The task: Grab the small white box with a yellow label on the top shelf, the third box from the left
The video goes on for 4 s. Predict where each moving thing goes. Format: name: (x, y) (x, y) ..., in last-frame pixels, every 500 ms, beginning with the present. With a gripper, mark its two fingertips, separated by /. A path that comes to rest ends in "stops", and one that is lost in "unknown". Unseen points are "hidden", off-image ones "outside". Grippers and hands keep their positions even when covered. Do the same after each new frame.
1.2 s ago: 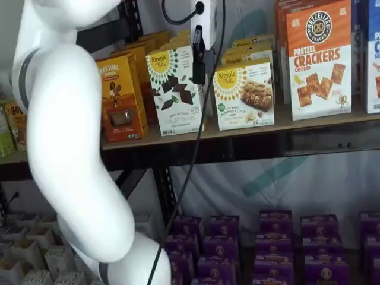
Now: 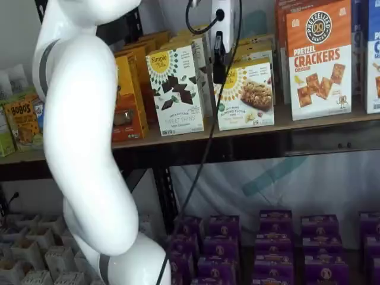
white and yellow almond flour bar box: (244, 95) (244, 95) (244, 95) (244, 95) (244, 95) (243, 95) (241, 97) (234, 99) (228, 101)
robot gripper: (219, 83)/(228, 73) (223, 87)/(231, 76) (226, 90)/(233, 79) (228, 93)/(235, 82) (229, 95)/(235, 85) (229, 95)/(234, 87) (226, 95)/(231, 89) (219, 97)/(224, 90) (212, 98)/(218, 92)

